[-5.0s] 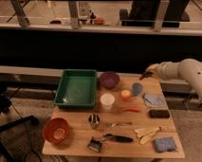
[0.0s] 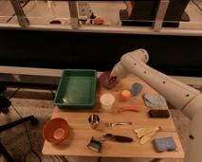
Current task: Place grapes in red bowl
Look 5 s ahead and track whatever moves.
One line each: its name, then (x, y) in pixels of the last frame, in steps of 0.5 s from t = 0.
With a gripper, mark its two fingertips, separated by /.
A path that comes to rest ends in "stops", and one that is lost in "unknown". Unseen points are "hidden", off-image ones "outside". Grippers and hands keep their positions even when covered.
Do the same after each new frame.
bunch of dark grapes: (114, 78) (109, 83) (104, 88) (98, 93) (93, 97) (88, 102) (83, 107) (78, 112) (73, 116) (69, 119) (67, 119)
robot's right gripper: (113, 77)/(112, 77) (108, 72)/(107, 72) (108, 79)/(107, 79) (104, 86)/(102, 86) (98, 93)/(97, 92) (91, 98)/(90, 98) (82, 107)/(81, 107) (73, 113)/(72, 113) (70, 117)/(69, 117) (68, 120)/(66, 120) (66, 119)/(65, 119)

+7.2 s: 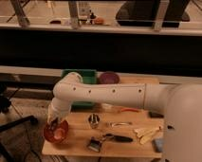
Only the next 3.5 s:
bunch of dark grapes: (54, 124) (52, 126) (50, 128) (49, 130) (54, 128) (56, 132) (56, 139) (56, 138)
robot's right gripper: (54, 124)/(52, 124) (51, 125)/(50, 125) (49, 127)/(47, 127) (50, 128)/(44, 129) (62, 126)/(39, 127) (66, 123)/(40, 123) (65, 122)/(38, 123) (70, 122)/(44, 122)

